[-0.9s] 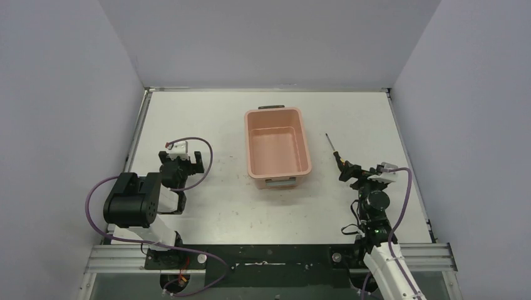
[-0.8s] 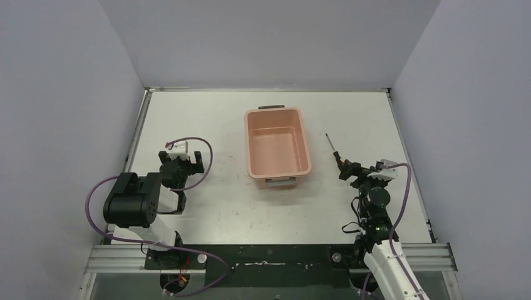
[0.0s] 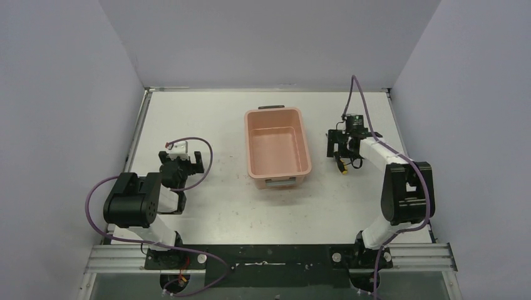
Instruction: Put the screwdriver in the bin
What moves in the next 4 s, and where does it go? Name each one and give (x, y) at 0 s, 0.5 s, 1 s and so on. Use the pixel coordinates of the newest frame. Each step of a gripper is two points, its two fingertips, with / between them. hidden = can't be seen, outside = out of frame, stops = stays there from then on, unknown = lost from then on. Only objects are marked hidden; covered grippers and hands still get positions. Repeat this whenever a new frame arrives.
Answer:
black and yellow screwdriver: (336, 154) (338, 153) (351, 135) (310, 125) (274, 136) hidden (270, 159) stops
right gripper: (329, 156)/(348, 156) (337, 161)/(343, 161) (348, 144)/(355, 144) (310, 138)/(317, 137) (277, 149)/(284, 147) (275, 166)/(282, 164) (269, 166)/(284, 162) (294, 148)/(320, 146) (316, 141)/(348, 141)

